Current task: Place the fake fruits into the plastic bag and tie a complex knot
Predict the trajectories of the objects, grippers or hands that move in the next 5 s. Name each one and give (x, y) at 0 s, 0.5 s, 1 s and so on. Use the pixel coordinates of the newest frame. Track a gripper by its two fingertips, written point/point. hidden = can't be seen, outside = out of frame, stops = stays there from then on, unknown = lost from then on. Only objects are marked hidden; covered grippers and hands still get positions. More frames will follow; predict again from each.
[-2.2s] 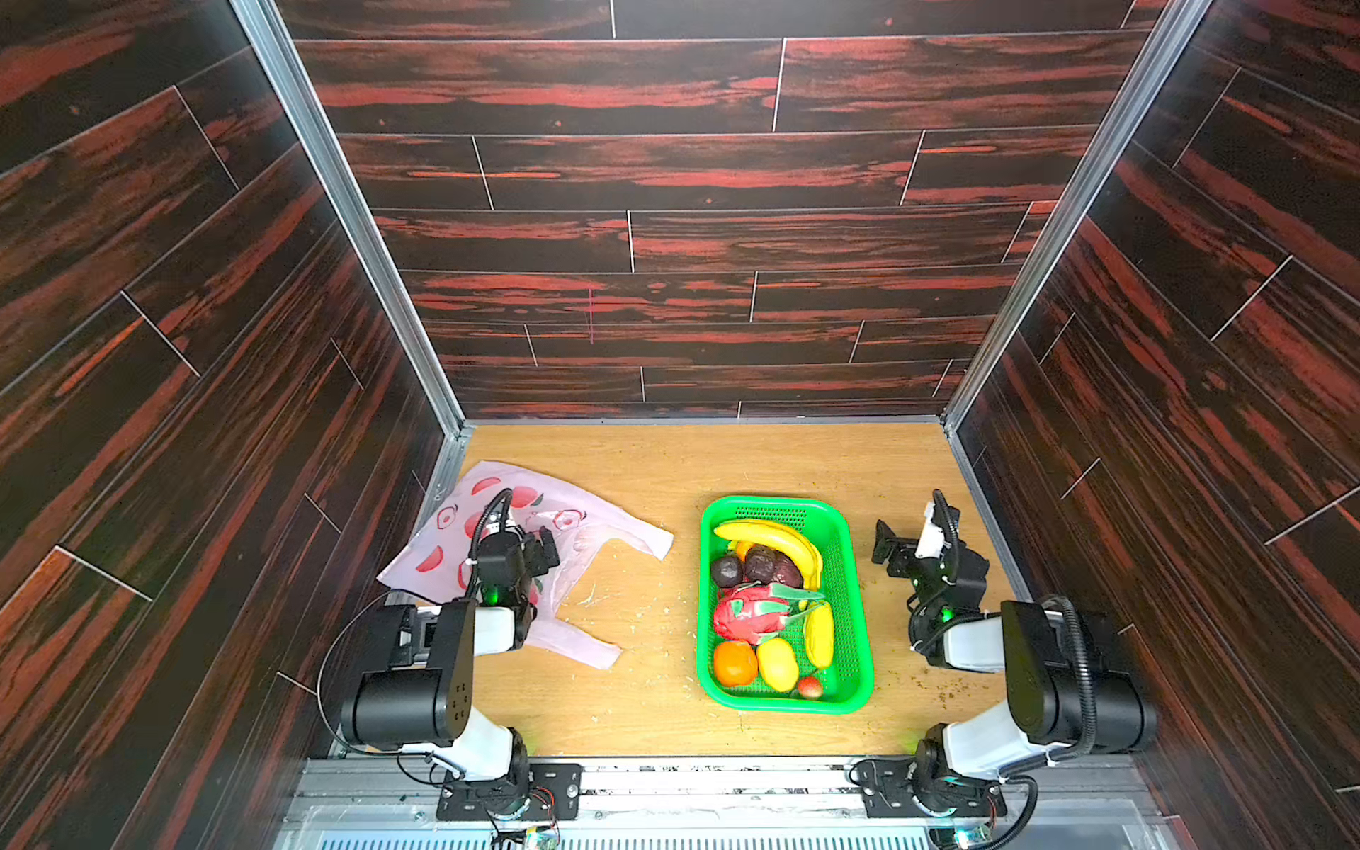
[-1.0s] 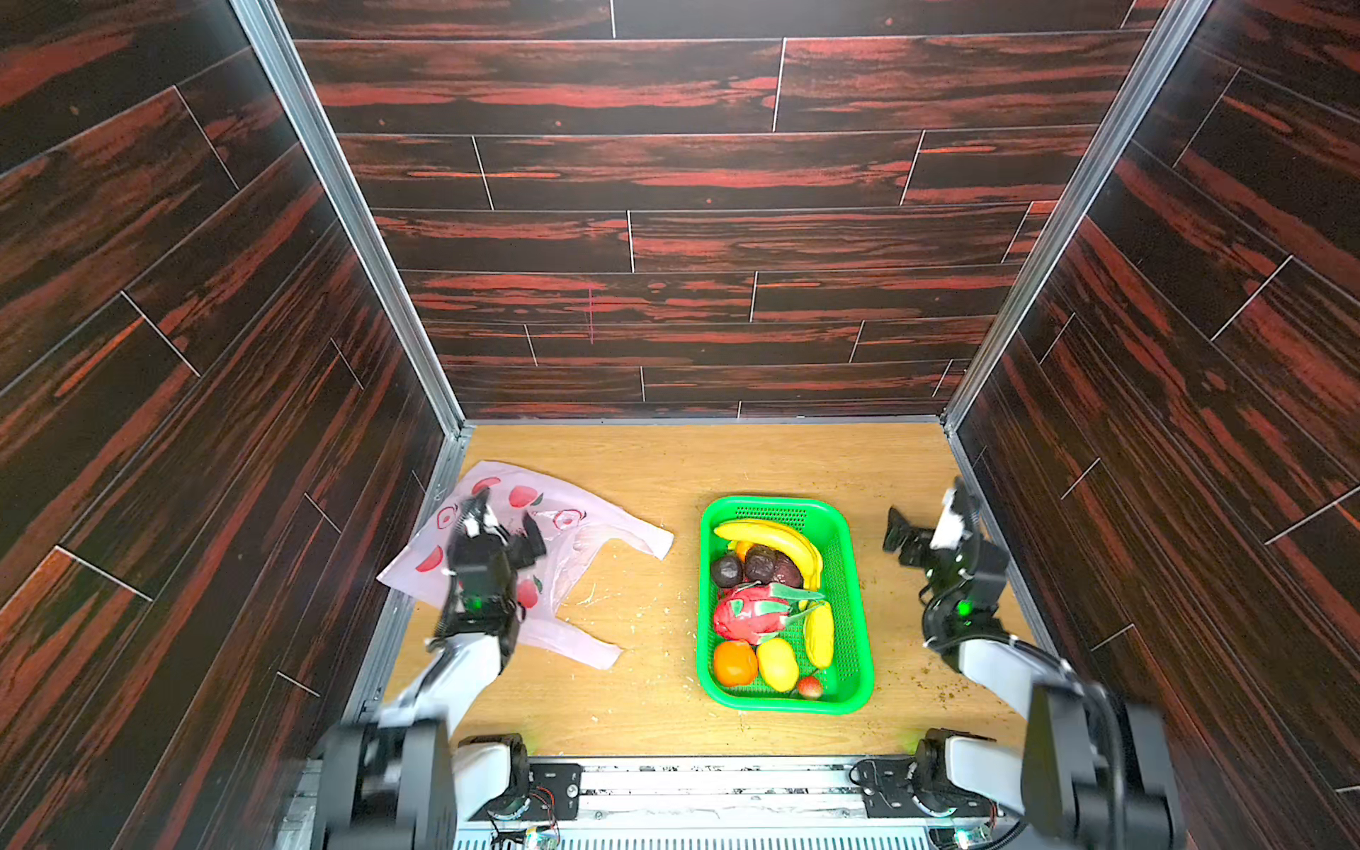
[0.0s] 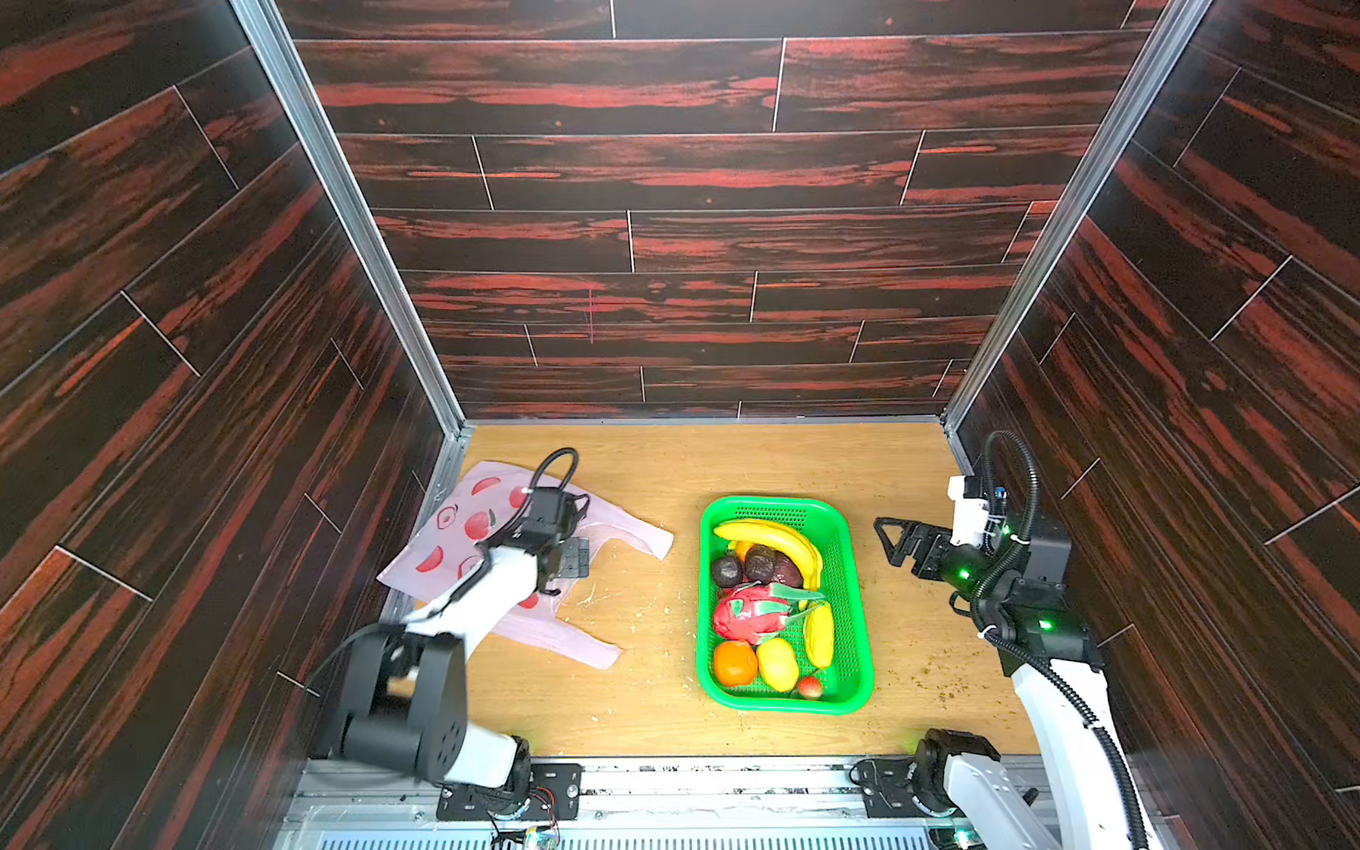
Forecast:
pink plastic bag: (516, 552) (516, 552) (545, 542) (587, 544) (611, 557) (621, 556) (636, 550) (632, 561) stops
robot's left gripper: (527, 558)/(575, 558) (549, 551)/(561, 552) (546, 513)/(547, 513) (579, 487)/(580, 487) (600, 494)/(601, 494) (601, 495)/(602, 495) (578, 503)/(579, 503) (561, 496)/(561, 496) (596, 507)/(597, 506) (592, 496)/(592, 495) (603, 495)/(603, 494)
robot's right gripper: (877, 521)/(920, 530) (875, 529)/(919, 536) (866, 530)/(904, 535) (778, 565)/(804, 556) (698, 554)/(725, 543) (675, 531)/(701, 525) (725, 504)/(725, 504) (727, 521)/(730, 520) (708, 536)/(738, 523) (756, 551)/(801, 537) (747, 562)/(788, 560)

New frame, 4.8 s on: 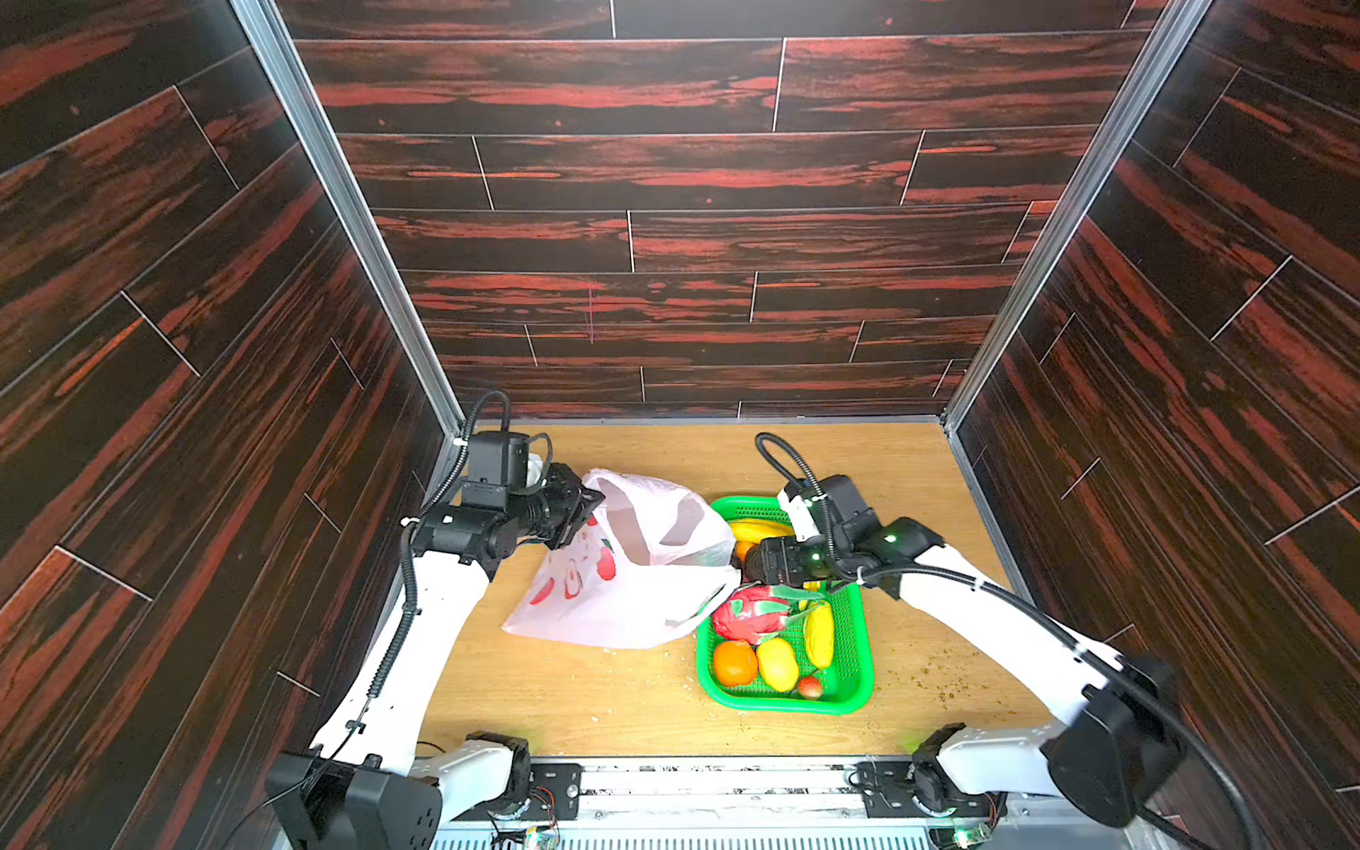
dark purple round fruit: (761, 563) (761, 563) (763, 560) (769, 552) (748, 529) (663, 527) (650, 531) hidden hidden hidden hidden
robot's right gripper: (753, 564)/(796, 560) (740, 561)/(774, 561) (748, 566)/(771, 566) (759, 550)/(783, 551) (739, 525)/(760, 524) (654, 527)/(672, 523) (628, 526)/(654, 522) (638, 523)/(667, 518) (675, 520)/(712, 512) (766, 544)/(811, 539) (787, 645)/(830, 644)

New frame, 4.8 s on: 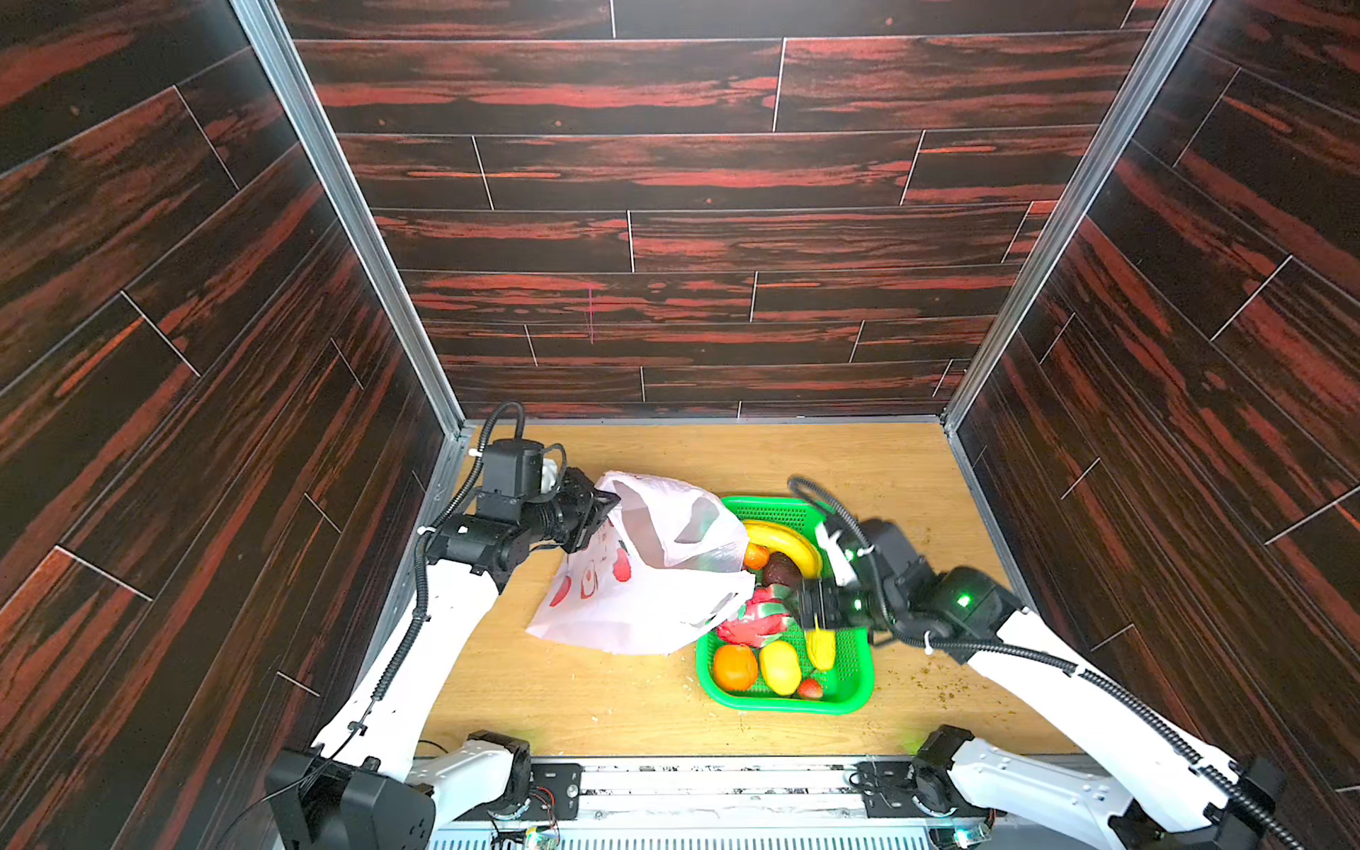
yellow lemon: (780, 667) (780, 667) (780, 667) (782, 667) (791, 661) (773, 593) (727, 546) (663, 536) (646, 538) hidden hidden
robot's right gripper: (785, 602)/(829, 599) (775, 670)/(819, 669) (761, 668)/(803, 666) (762, 674)/(800, 672) (773, 667)/(803, 665) (780, 611)/(811, 608) (705, 554)/(732, 545) (643, 551)/(666, 542) (625, 553)/(655, 543) (648, 545)/(681, 534) (726, 554)/(771, 543)

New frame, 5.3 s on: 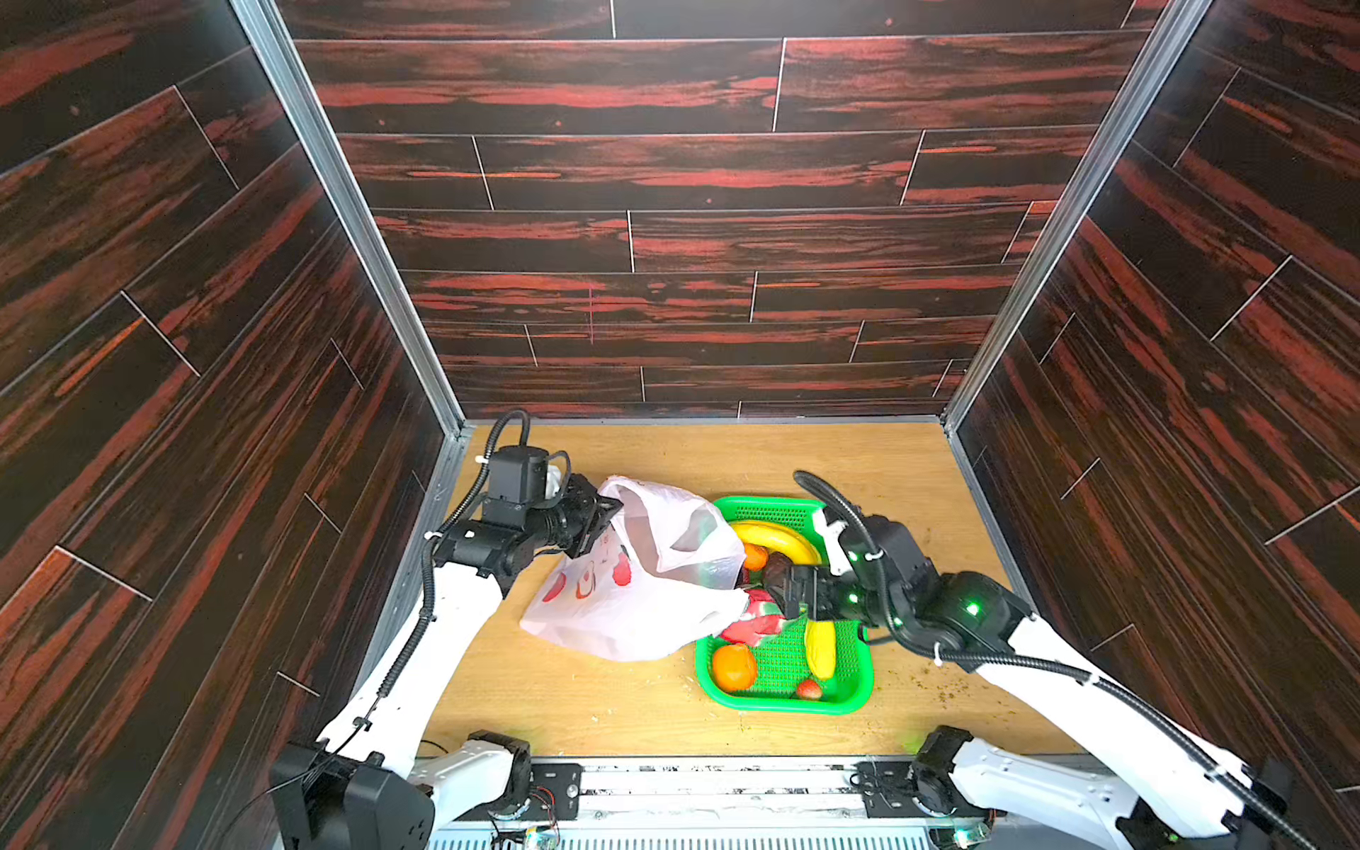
red and green dragon fruit: (757, 616) (757, 616) (757, 616) (757, 616) (757, 616) (757, 616) (756, 616) (754, 618) (762, 618) (782, 610) (781, 586)
robot's right gripper: (767, 584)/(818, 584) (786, 624)/(842, 630) (761, 583)/(798, 626) (754, 590)/(778, 646) (751, 578)/(768, 634) (759, 583)/(774, 639) (759, 581)/(774, 635) (754, 589)/(770, 642) (768, 590)/(783, 636) (787, 576)/(806, 619) (802, 552)/(826, 586)

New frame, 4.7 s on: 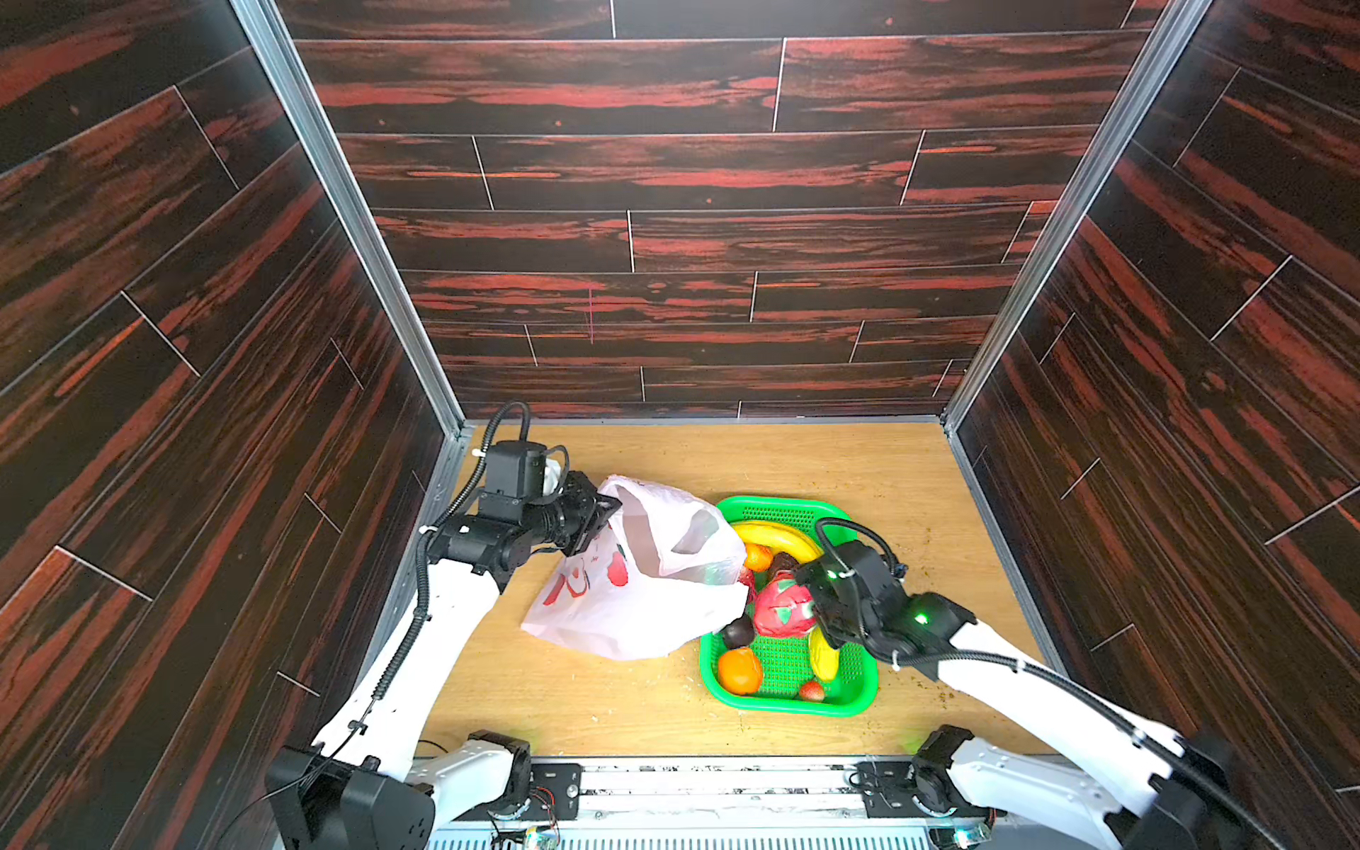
pink plastic bag: (635, 572) (634, 574) (632, 577) (626, 583) (624, 588) stops
red and green dragon fruit: (791, 606) (777, 576) (741, 555) (683, 554) (652, 555) (636, 563) (629, 575) (627, 584) (628, 594) (633, 601) (635, 605)
robot's right gripper: (795, 571)/(816, 612) (798, 537)/(823, 566) (728, 526)/(761, 535) (661, 540)/(699, 531) (626, 546)/(667, 524) (610, 566)/(648, 536) (604, 577)/(640, 546) (598, 573)/(640, 539) (600, 570)/(642, 534) (630, 574)/(658, 549) (661, 571)/(686, 550)

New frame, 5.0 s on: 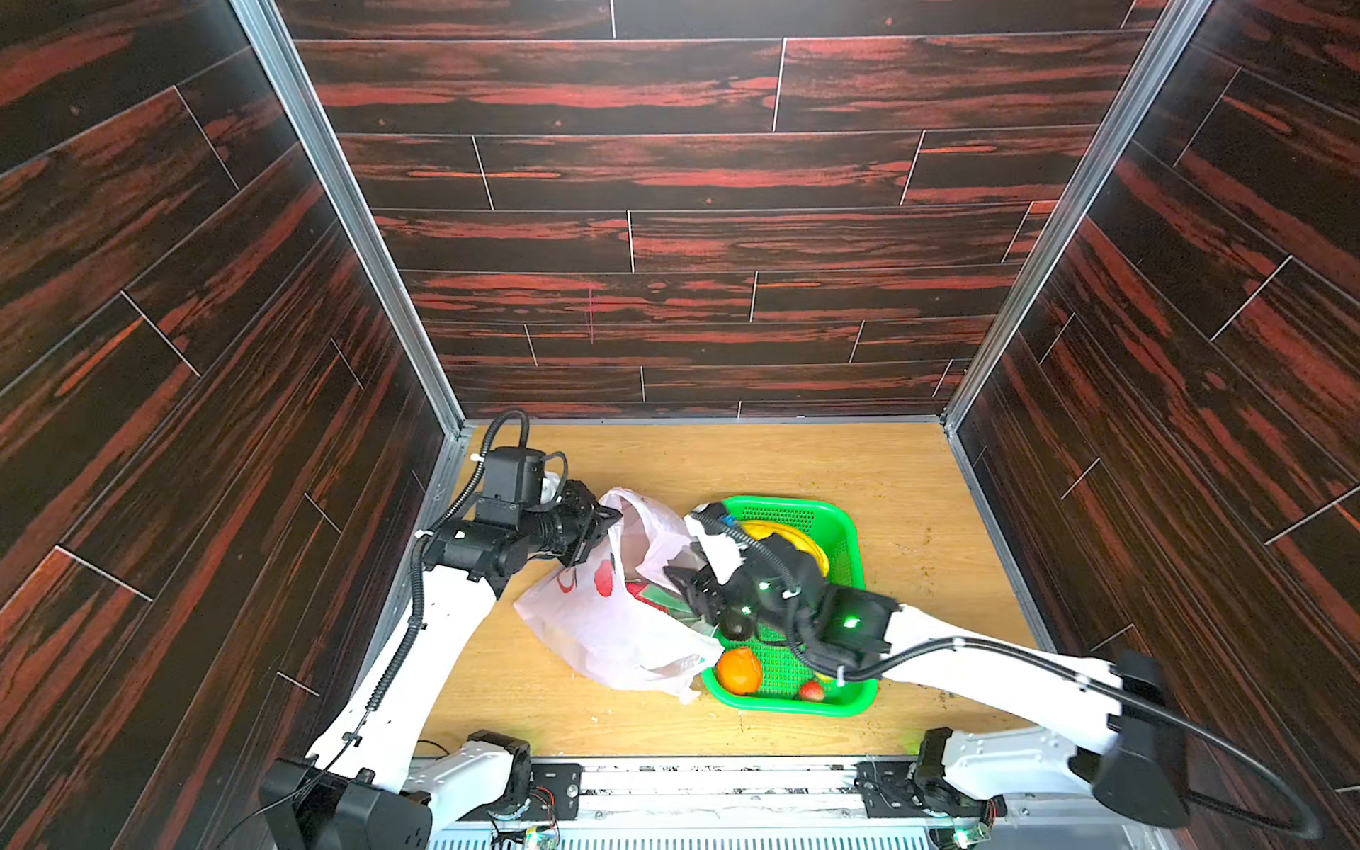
small yellow-orange fruit: hidden (757, 557) hidden hidden hidden hidden hidden hidden (698, 575) (642, 571) (640, 573)
robot's right gripper: (664, 569)/(689, 548) (739, 553)/(766, 541) (737, 571)/(759, 561) (734, 561)/(760, 551) (740, 555)/(772, 542) (737, 556)/(767, 544) (747, 554)/(767, 546) (751, 547)/(771, 541) (685, 590)/(700, 575) (627, 574)/(643, 559) (617, 574)/(633, 560)

